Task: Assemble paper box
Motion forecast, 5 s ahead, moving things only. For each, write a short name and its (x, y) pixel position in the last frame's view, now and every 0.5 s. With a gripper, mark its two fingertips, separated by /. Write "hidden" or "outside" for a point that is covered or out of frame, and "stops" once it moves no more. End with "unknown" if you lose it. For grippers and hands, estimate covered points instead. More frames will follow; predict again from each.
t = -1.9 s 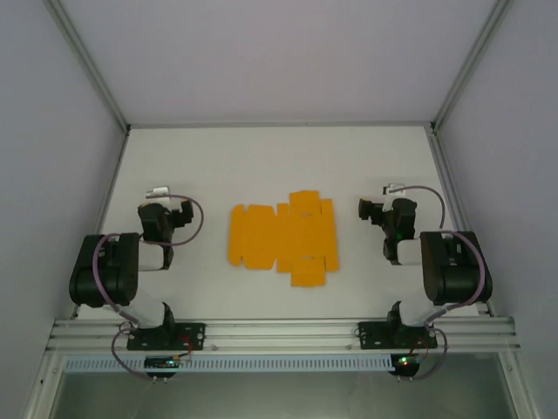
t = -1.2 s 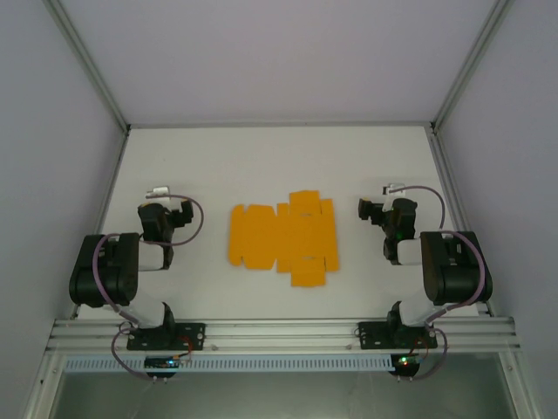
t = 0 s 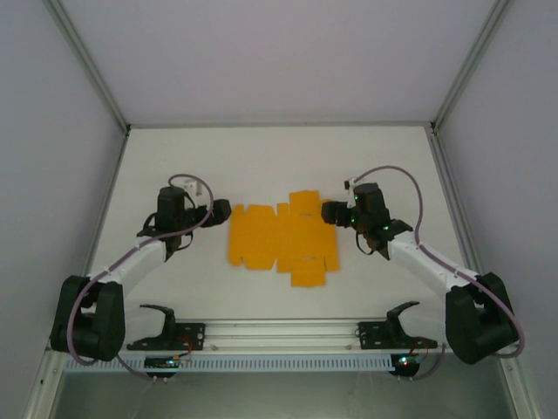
orange paper box: (284, 237) (284, 237) (283, 235) (281, 212) (278, 189) (277, 185) (275, 194) (275, 218) (279, 230) (276, 228) (274, 227)
robot's left gripper: (205, 206)/(230, 203) (230, 231)/(252, 228) (248, 225)/(256, 224) (244, 199)/(244, 199) (238, 182)/(238, 182) (237, 182)/(238, 182) (217, 192)/(237, 188) (209, 207)/(233, 201) (229, 182)/(250, 178) (254, 191)/(264, 187) (265, 187)/(267, 187)
robot's right gripper: (324, 204)/(343, 203) (312, 230)/(324, 231) (310, 228)/(322, 229) (319, 200)/(344, 199) (329, 189)/(342, 188) (322, 191)/(325, 190) (319, 195)/(319, 195) (307, 201)/(307, 201) (289, 191)/(289, 191) stops

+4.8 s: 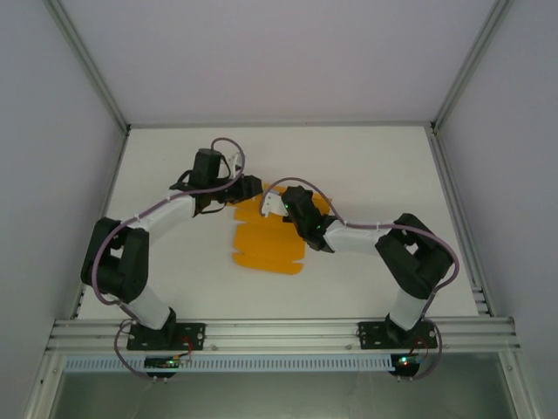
robot's left gripper: (262, 189)/(267, 187) (267, 189)/(267, 189) (264, 191)/(264, 191) (241, 191)/(263, 185) (203, 218)/(229, 210) (202, 217)/(226, 210) (220, 211)/(238, 207) (243, 211)/(251, 210) (248, 209)/(248, 209) (240, 213)/(250, 211) (200, 199)/(226, 194)
robot's right gripper: (287, 188)/(287, 188) (289, 191)/(289, 191) (296, 198)/(297, 195) (298, 193)/(298, 193) stops

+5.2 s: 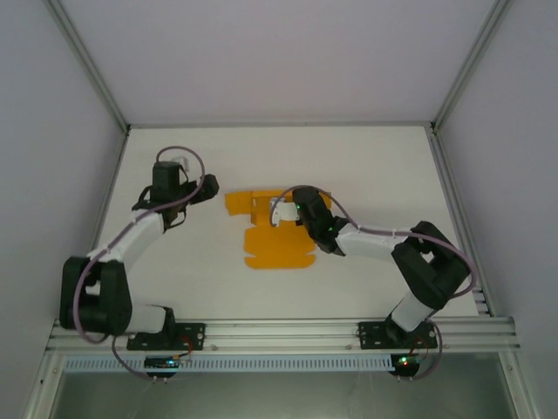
orange paper box: (280, 225) (280, 224) (282, 223) (282, 222) (281, 224) (280, 223) (281, 219) (278, 217) (272, 215) (272, 216) (267, 216)
robot's left gripper: (189, 188)/(215, 181) (205, 192)/(225, 187) (237, 203)/(248, 203) (247, 209)/(258, 213) (255, 208)/(262, 212) (256, 203)/(261, 205) (262, 196)/(263, 196) (263, 192)/(265, 193) (255, 189)/(256, 189) (260, 190)/(261, 191) (257, 186)/(259, 186)
robot's right gripper: (295, 189)/(295, 189) (293, 187)/(293, 187) (294, 186)/(294, 186) (295, 187)/(295, 187) (295, 196)/(295, 196) (296, 196)/(296, 196) (299, 194)/(299, 194) (299, 193)/(299, 193) (303, 201)/(324, 177) (309, 198)/(317, 191) (305, 199)/(305, 199)

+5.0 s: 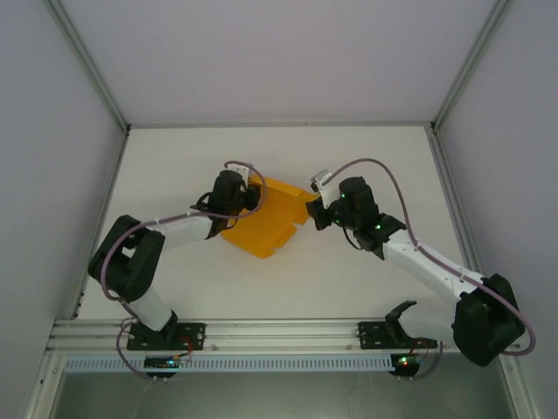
robot's left gripper: (257, 186)/(259, 186) (256, 187)/(258, 187) (251, 202)/(257, 202) (250, 201)/(257, 202) (254, 200)/(255, 200) (250, 200)/(251, 200) (247, 202)/(248, 202) (249, 201)/(250, 201) (245, 189)/(246, 189) (247, 182)/(249, 183) (250, 187)/(251, 187)
robot's right gripper: (305, 199)/(305, 199) (304, 199)/(304, 199) (307, 207)/(307, 207) (306, 207)/(307, 207) (305, 212)/(328, 200) (312, 181)/(341, 177) (289, 203)/(317, 194) (286, 193)/(316, 184) (314, 205)/(346, 199) (316, 213)/(345, 208) (306, 204)/(335, 199)

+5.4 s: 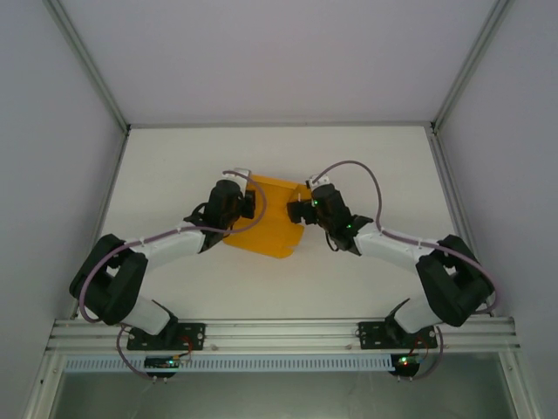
robot's left gripper: (254, 190)/(255, 190) (253, 191)/(254, 191) (249, 192)/(250, 192) (247, 191)/(248, 192) (245, 192)/(247, 193) (243, 194)/(245, 194) (242, 197)/(243, 197) (244, 191)/(245, 191) (246, 194)/(248, 194) (247, 192)/(248, 191) (251, 195)/(252, 195)
robot's right gripper: (291, 200)/(320, 193) (293, 200)/(323, 192) (323, 203)/(352, 195) (324, 203)/(347, 197) (298, 209)/(309, 201) (280, 209)/(291, 201) (285, 194)/(285, 194) (286, 186)/(289, 186) (287, 185)/(289, 185) (296, 184)/(297, 184) (295, 188)/(300, 188)

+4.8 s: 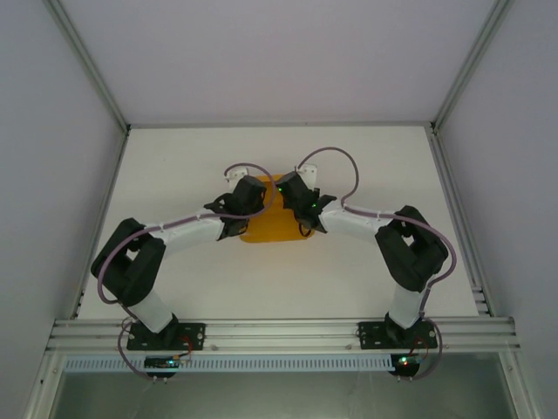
orange paper box: (276, 208) (268, 211) (260, 215) (260, 239) (266, 239) (268, 236) (268, 234) (269, 227) (271, 218) (272, 209) (287, 209)
robot's left gripper: (250, 193)/(251, 193) (244, 194)/(245, 194) (248, 190)/(250, 191) (268, 212)/(268, 213) (269, 217)/(270, 219) (273, 200)/(279, 228) (261, 137)/(287, 160) (179, 198)/(211, 197) (177, 214)/(208, 209) (173, 211)/(204, 206) (180, 204)/(211, 198)
robot's right gripper: (298, 187)/(299, 187) (278, 187)/(303, 181) (286, 185)/(315, 174) (345, 198)/(375, 202) (352, 206)/(381, 213) (355, 209)/(383, 217) (347, 208)/(376, 212) (276, 212)/(285, 192) (266, 218)/(266, 212) (282, 208)/(283, 207) (308, 227)/(311, 227)

